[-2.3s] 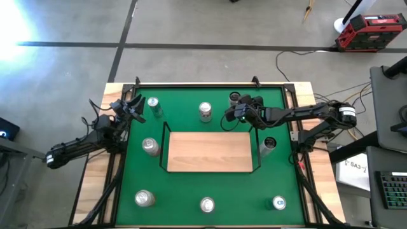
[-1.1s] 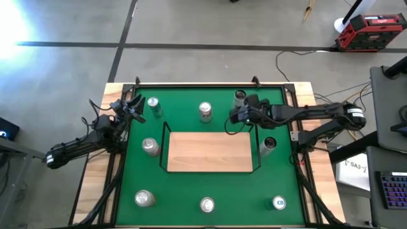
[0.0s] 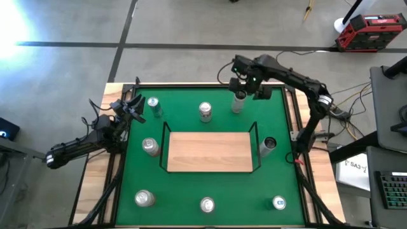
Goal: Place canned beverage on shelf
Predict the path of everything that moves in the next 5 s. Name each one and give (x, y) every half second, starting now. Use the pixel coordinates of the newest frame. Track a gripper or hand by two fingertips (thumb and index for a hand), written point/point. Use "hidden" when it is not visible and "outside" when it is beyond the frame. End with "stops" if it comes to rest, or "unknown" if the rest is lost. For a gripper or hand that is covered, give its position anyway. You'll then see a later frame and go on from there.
robot's right gripper: (237, 94)/(251, 98) (234, 90)/(248, 90) (235, 90)/(248, 88) (234, 95)/(246, 92) (235, 95)/(247, 92) (235, 98)/(245, 92) (233, 100)/(243, 96) (234, 99)/(242, 97) (231, 93)/(241, 97) (229, 91)/(236, 99) (226, 91)/(231, 100)

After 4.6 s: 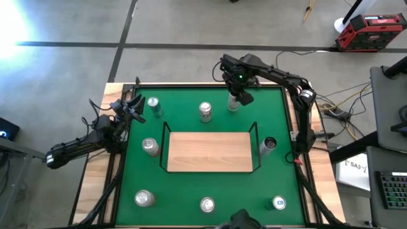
hand on the left: outside outside outside outside outside outside outside outside outside (224, 227)/(223, 218) (230, 221)/(227, 211)
robot's right gripper: (229, 91)/(234, 100) (226, 91)/(231, 100) (226, 89)/(231, 99) (223, 89)/(232, 101) (222, 88)/(235, 96) (224, 89)/(238, 91) (221, 85)/(235, 88) (221, 85)/(235, 85) (216, 79)/(223, 71) (224, 79)/(218, 72) (225, 83)/(217, 77)

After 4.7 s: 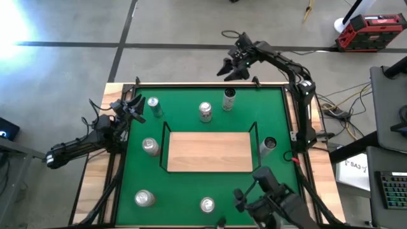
hand on the left: (224, 227)/(223, 218) (235, 217)/(230, 206) (245, 207)/(238, 193) (248, 198)/(246, 186) (251, 188)/(254, 178) (250, 194)/(255, 178) (250, 198)/(252, 175) (250, 197)/(249, 172) (250, 200)/(248, 175) (249, 206)/(247, 181) (249, 211)/(245, 186)
hand on the right: (261, 225)/(277, 217) outside outside outside (275, 227)/(287, 221) (260, 222)/(278, 211) (254, 223)/(274, 203) (255, 224)/(271, 205) (259, 224)/(270, 208) (263, 224)/(270, 208) (268, 225)/(270, 208)
robot's right gripper: (226, 80)/(218, 74) (225, 84)/(216, 78) (229, 74)/(223, 75) (223, 70)/(228, 80) (223, 65)/(229, 78) (224, 68)/(231, 80) (224, 70)/(232, 82) (223, 77)/(231, 88) (229, 76)/(236, 87) (231, 85)/(240, 95) (227, 91)/(237, 100)

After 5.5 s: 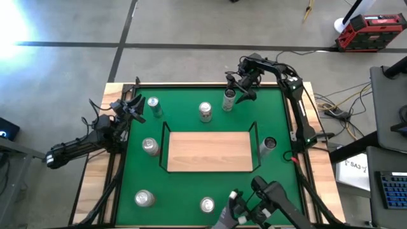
tall silver can with black top: (229, 100) (228, 101) (228, 101) (228, 101) (228, 101) (228, 100) (227, 100) (231, 108) (237, 123) (238, 136) (236, 139)
hand on the left: (245, 219)/(235, 193) (239, 220)/(235, 195) (230, 214)/(235, 195) (233, 217)/(234, 198) (235, 221)/(233, 201) (237, 224)/(233, 205) (239, 227)/(235, 211) outside outside outside outside
robot's right gripper: (225, 94)/(235, 103) (224, 94)/(234, 104) (222, 94)/(233, 104) (222, 93)/(232, 103) (221, 93)/(231, 103) (222, 94)/(230, 102) (222, 94)/(229, 101) (224, 100)/(232, 107) (233, 121)/(244, 127) (232, 134)/(243, 140) (228, 133)/(239, 139)

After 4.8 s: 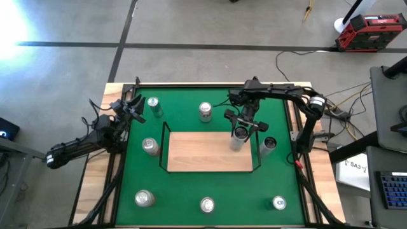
tall silver can with black top: (238, 139) (233, 139) (227, 140) (221, 142) (220, 145) (223, 150) (226, 152) stops
robot's right gripper: (232, 136)/(244, 141) (223, 133)/(235, 139) (218, 138)/(229, 143) (213, 138)/(225, 144) (212, 142)/(223, 147) (217, 148)/(228, 152) (219, 151)/(230, 155) (217, 151)/(231, 155) (215, 149)/(230, 154) (219, 143)/(234, 149) (211, 113)/(223, 123)

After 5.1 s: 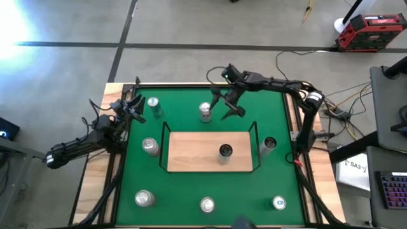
white can with silver top: (205, 112) (205, 112) (205, 112) (205, 112) (205, 113) (206, 113) (203, 109) (204, 111) (210, 125) (212, 134) (215, 135)
robot's right gripper: (209, 108)/(219, 118) (199, 98)/(207, 109) (197, 97)/(206, 109) (198, 100)/(208, 112) (199, 104)/(209, 115) (199, 105)/(208, 115) (198, 103)/(206, 111) (199, 108)/(209, 117) (206, 123)/(217, 130) (205, 130)/(216, 137) (207, 132)/(219, 138)

